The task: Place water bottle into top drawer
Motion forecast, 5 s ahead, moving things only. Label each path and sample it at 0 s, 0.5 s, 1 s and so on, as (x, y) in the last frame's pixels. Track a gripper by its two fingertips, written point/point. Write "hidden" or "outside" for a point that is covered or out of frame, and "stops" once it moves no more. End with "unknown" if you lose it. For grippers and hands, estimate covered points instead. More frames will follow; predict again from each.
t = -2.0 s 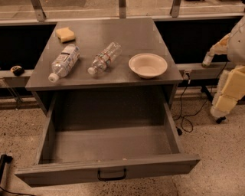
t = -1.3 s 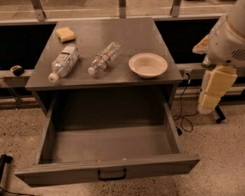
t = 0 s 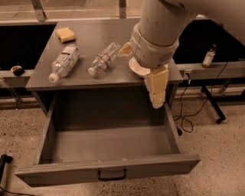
clear plastic water bottle: (105, 59) (105, 59) (105, 59) (105, 59) (105, 59) (107, 59) (110, 59) (112, 59) (99, 63) (80, 70) (58, 75)
robot gripper: (119, 54)/(157, 106) (96, 54)/(142, 88) (77, 53)/(125, 73) (71, 51)/(117, 65) (78, 50)/(118, 63) (87, 55)/(117, 65) (99, 65)/(115, 70) (99, 65)/(115, 71) (86, 71)/(104, 77) (65, 79)/(85, 85) (42, 84)/(66, 89)

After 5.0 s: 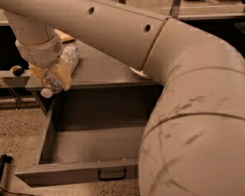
clear plastic water bottle: (58, 75) (83, 70) (99, 71) (97, 75) (100, 90) (104, 105) (107, 110) (108, 113) (108, 115) (109, 117) (111, 121)
robot gripper: (42, 84)/(66, 89) (64, 74)/(84, 86) (78, 72)/(96, 88) (77, 74)/(94, 91) (83, 85)/(96, 103) (90, 96)/(98, 115) (97, 96)/(98, 116) (99, 99)/(101, 119) (98, 102)/(101, 121) (98, 105)/(103, 123) (102, 108)/(106, 126)

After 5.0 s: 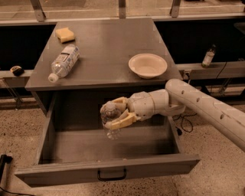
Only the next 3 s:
clear plastic water bottle: (111, 121) (113, 125) (115, 131) (117, 133) (119, 134) (118, 134) (122, 136)
robot gripper: (102, 108)/(106, 126) (103, 114)/(107, 131) (106, 118)/(109, 136) (107, 121)/(110, 137) (109, 123)/(112, 139) (108, 121)/(112, 140) (109, 113)/(119, 150)

